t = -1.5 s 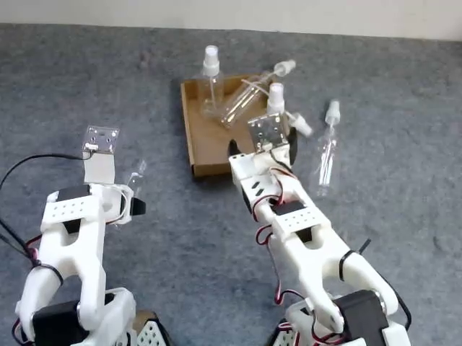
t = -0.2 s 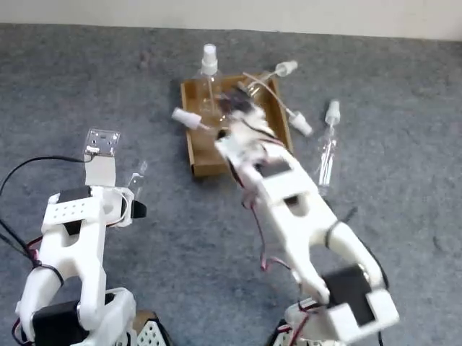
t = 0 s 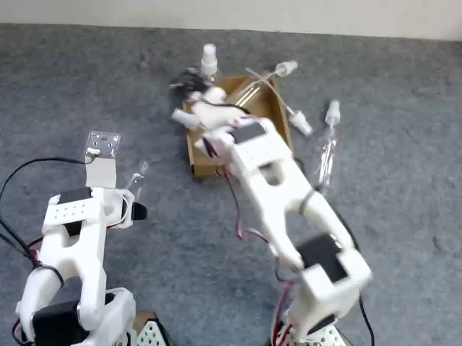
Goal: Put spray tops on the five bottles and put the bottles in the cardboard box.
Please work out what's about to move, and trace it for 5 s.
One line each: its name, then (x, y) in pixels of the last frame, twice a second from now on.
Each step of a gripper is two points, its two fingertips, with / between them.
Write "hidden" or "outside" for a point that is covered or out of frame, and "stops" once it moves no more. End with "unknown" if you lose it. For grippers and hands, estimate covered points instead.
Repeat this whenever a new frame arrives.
white spray top with tube: (210, 72) (203, 70) (197, 68) (193, 67) stops
clear plastic bottle: (243, 142) (245, 134) (247, 126) (248, 122) (356, 169) (356, 218) (356, 240) stops
white spray top with tube: (201, 125) (200, 117) (199, 109) (218, 96) (307, 126) (385, 149) (419, 158) (423, 159) stops
left gripper: (108, 210)/(147, 212) (108, 210)/(147, 212) (108, 210)/(147, 212) (108, 210)/(147, 212) (108, 210)/(147, 212) (108, 210)/(147, 212) (114, 212)/(153, 218) (118, 211)/(157, 219) (110, 204)/(150, 209) (102, 197)/(142, 199) (100, 196)/(140, 196)
right gripper: (210, 147)/(232, 125) (216, 140)/(235, 118) (222, 133)/(238, 110) (252, 128)/(268, 106) (338, 170)/(356, 151) (342, 197)/(372, 193) (346, 208)/(380, 210) (335, 194)/(369, 195) (297, 159)/(331, 155) (258, 124)/(293, 115) (237, 100)/(270, 94)

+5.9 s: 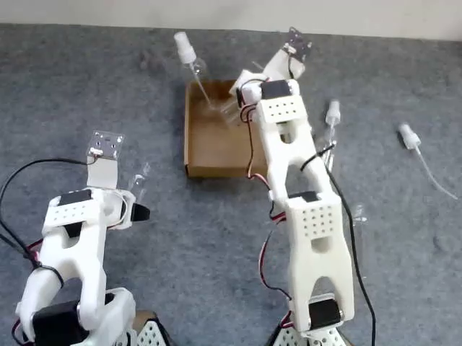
clear plastic bottle: (205, 88) (211, 89) (217, 91) (222, 99) (226, 107) (225, 107) hidden (224, 114) (245, 121) (266, 174) (271, 203)
white spray top with tube: (193, 67) (195, 71) (198, 75) (202, 80) (205, 84) (203, 85) (201, 84) (195, 86) (176, 97) (173, 99) (173, 99)
clear plastic bottle: (246, 102) (267, 105) (287, 108) (310, 116) (326, 128) (311, 143) stops
white spray top with tube: (286, 102) hidden hidden hidden (324, 108) (321, 101) stops
left gripper: (110, 210)/(149, 213) (110, 210)/(149, 213) (110, 210)/(149, 213) (110, 210)/(149, 213) (110, 211)/(149, 214) (110, 212)/(149, 215) (110, 212)/(150, 215) (108, 207)/(149, 210) (102, 177)/(145, 177) (110, 137)/(153, 138) (140, 92)/(177, 95)
right gripper: (244, 92)/(269, 109) (264, 93)/(286, 110) (284, 95)/(304, 111) (306, 101)/(328, 112) (304, 107)/(330, 111) (216, 115)/(246, 101) (211, 130)/(238, 113) (222, 142)/(245, 125) (237, 135)/(259, 121) (258, 188)/(281, 175) (263, 217)/(286, 204)

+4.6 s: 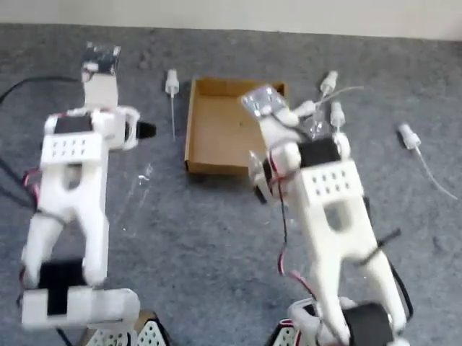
clear plastic bottle: (271, 187) (271, 207) (266, 208) (265, 215) (265, 215) (263, 219) (251, 238) (240, 239) (237, 239) (234, 239) (232, 238)
white spray top with tube: (173, 99) (173, 99) (170, 99) hidden hidden hidden (83, 231) (87, 216) stops
left gripper: (113, 129)/(155, 130) (147, 83)/(182, 86) (157, 95)/(174, 97) (136, 96)/(147, 97) (94, 156)/(105, 159) (62, 209)/(74, 213) (74, 225)/(85, 229) (80, 209)/(92, 212) (77, 214)/(91, 218) (74, 220)/(91, 224) (76, 219)/(93, 223)
right gripper: (262, 202)/(286, 188) (263, 221)/(287, 208) (255, 226)/(279, 212) (256, 232)/(279, 218) (256, 232)/(279, 218) (253, 236)/(277, 222) (243, 255)/(265, 238) (233, 258)/(254, 238) (227, 252)/(250, 234) (222, 247)/(246, 229) (218, 243)/(243, 226)

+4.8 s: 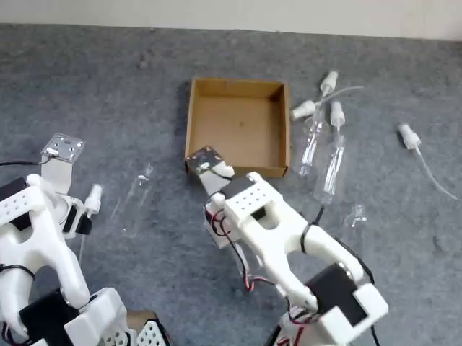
clear plastic bottle: (232, 239) (232, 237) (231, 236) (230, 234) (228, 230) (225, 226) (226, 226) (231, 225) (238, 223) (241, 222) (253, 205)
white spray top with tube: (87, 218) (90, 213) (93, 209) (100, 198) (124, 162) (149, 125) (190, 137) (208, 158) (220, 181) (226, 189) (245, 172)
left gripper: (72, 223)/(90, 227) (81, 213)/(98, 217) (90, 203)/(105, 207) (99, 186)/(115, 190) (112, 142)/(136, 145) (124, 98)/(156, 99) (172, 111)/(201, 113) (191, 135)/(219, 139) (204, 162)/(230, 169) (200, 172)/(244, 192) (163, 134)/(217, 142)
right gripper: (219, 244)/(244, 226) (217, 242)/(243, 226) (216, 240)/(241, 225) (213, 237)/(239, 222) (204, 232)/(231, 213) (195, 228)/(223, 204) (195, 227)/(222, 202) (201, 226)/(228, 200) (209, 226)/(236, 198) (214, 226)/(243, 196) (227, 197)/(264, 182)

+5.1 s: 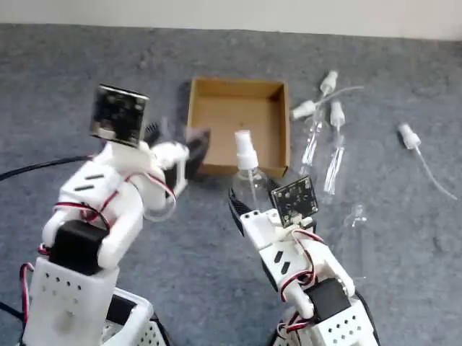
clear plastic bottle: (256, 201) (253, 205) (250, 208) (249, 175) (204, 138) (215, 120) (232, 112) hidden hidden hidden hidden
white spray top with tube: (250, 167) (246, 174) (243, 180) (242, 146) (195, 110) (210, 96) (230, 90) hidden hidden hidden hidden
left gripper: (154, 125)/(209, 129) (162, 127)/(216, 133) (170, 129)/(222, 136) (141, 148)/(190, 157) (154, 176)/(202, 187) (153, 174)/(198, 184) (144, 167)/(185, 174) (133, 164)/(167, 169) (123, 161)/(149, 164) stops
right gripper: (230, 190)/(269, 179) (226, 194)/(263, 180) (221, 198)/(257, 181) (220, 169)/(257, 155) (180, 142)/(215, 126) (191, 118)/(227, 106) (206, 103)/(242, 93) (204, 98)/(237, 91) (203, 94)/(231, 88) (199, 94)/(236, 87) (199, 81)/(240, 74)

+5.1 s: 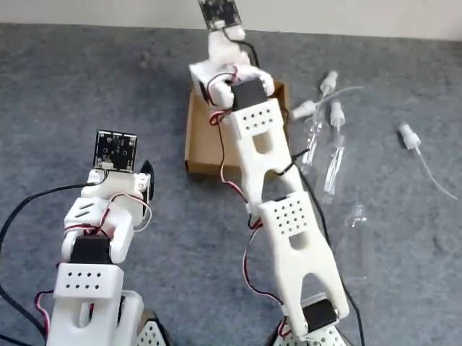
white spray top with tube: (423, 159) (423, 159) (423, 159) hidden hidden hidden hidden hidden (224, 232) (216, 238) (222, 243)
left gripper: (123, 160)/(148, 161) (123, 160)/(148, 161) (123, 160)/(148, 162) (123, 162)/(148, 164) (123, 162)/(148, 164) (123, 162)/(148, 164) (122, 165)/(147, 168) (109, 174)/(132, 178) (92, 189)/(113, 192) (109, 199)/(130, 202) (138, 202)/(159, 205)
right gripper: (199, 78)/(241, 71) (282, 87)/(324, 85) (353, 113)/(391, 117) (391, 146)/(422, 152) (397, 141)/(420, 140) (401, 141)/(418, 138) (393, 133)/(408, 129) (308, 159)/(324, 152) (198, 214)/(213, 204) (202, 211)/(218, 201) (233, 204)/(255, 193)

